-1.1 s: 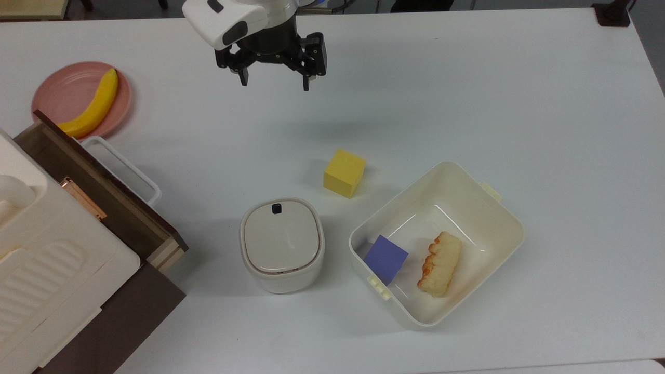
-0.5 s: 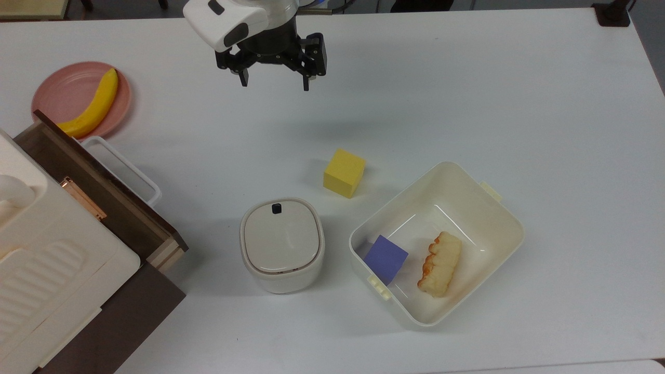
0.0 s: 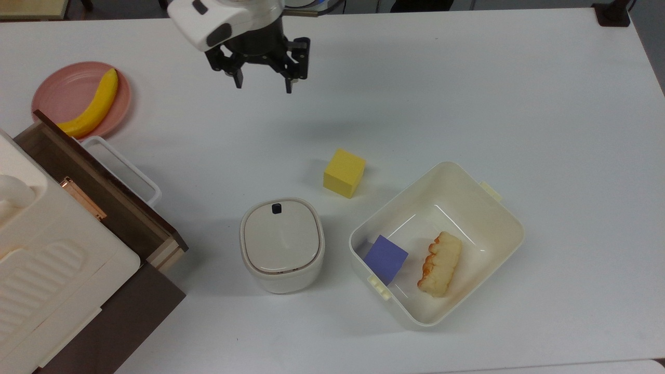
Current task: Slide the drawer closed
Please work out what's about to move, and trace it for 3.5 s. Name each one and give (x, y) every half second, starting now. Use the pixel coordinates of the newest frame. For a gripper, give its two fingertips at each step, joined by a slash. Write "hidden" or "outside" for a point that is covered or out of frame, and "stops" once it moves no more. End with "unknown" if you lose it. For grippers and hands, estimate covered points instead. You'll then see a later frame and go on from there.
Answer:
brown drawer with white handle: (79, 220) (79, 220) (75, 224) (54, 241) (50, 245) stops
gripper: (239, 85)/(285, 89) (189, 123)/(206, 127) (147, 168)/(155, 171) (112, 191)/(119, 195) (119, 186)/(134, 192) (189, 126)/(241, 133) (247, 98)/(302, 98) (248, 81)/(304, 81)

